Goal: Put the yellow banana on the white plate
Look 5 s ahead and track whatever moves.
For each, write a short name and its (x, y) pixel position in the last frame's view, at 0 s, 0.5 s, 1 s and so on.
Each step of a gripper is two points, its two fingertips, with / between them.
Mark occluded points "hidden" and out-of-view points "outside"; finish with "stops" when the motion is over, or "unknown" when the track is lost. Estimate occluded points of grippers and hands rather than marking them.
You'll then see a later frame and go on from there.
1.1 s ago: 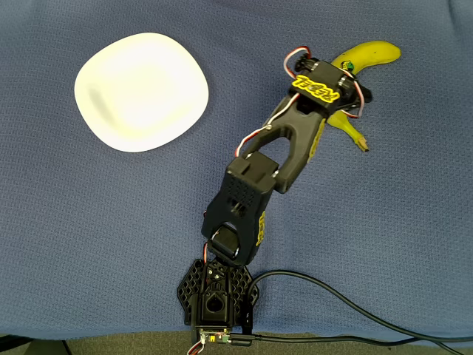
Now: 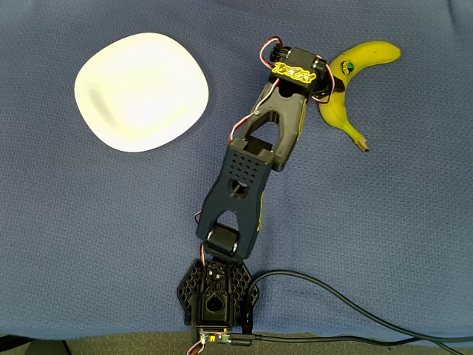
yellow banana: (344, 81) (345, 81) (347, 80) (347, 80) (347, 80) (347, 81) (335, 79) (317, 72) (273, 45) (218, 63) (174, 75)
black robot gripper: (297, 81)/(344, 87) (312, 80)/(358, 82) (322, 80)/(365, 84) (322, 80)/(363, 87) (323, 81)/(358, 90) (324, 81)/(350, 91) (314, 78)/(338, 86) (297, 71)/(321, 79) (253, 53)/(277, 47) (202, 77)/(221, 61) (165, 91)/(175, 70)

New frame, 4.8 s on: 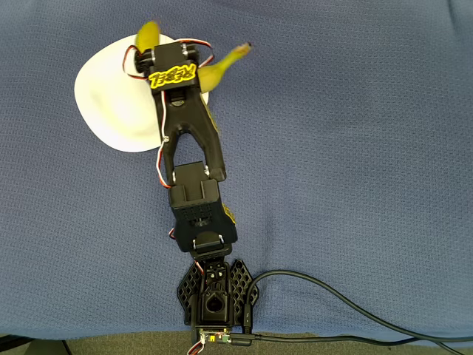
yellow banana: (177, 71) (169, 80) (137, 72) (138, 80) (139, 86) (140, 87) (140, 87) (146, 93) stops
black robot gripper: (165, 87)/(180, 67) (164, 98)/(168, 75) (138, 92)/(137, 68) (139, 98)/(137, 75) (140, 103)/(138, 80) (142, 105)/(140, 81) (144, 106)/(140, 78) (145, 108)/(139, 68) (143, 106)/(137, 67) (168, 119)/(164, 90) (192, 132)/(191, 114)

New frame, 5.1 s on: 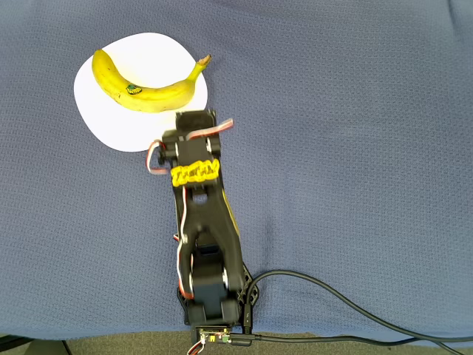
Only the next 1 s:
black robot gripper: (197, 135)/(196, 118) (220, 154)/(223, 145) (222, 167)/(225, 158)

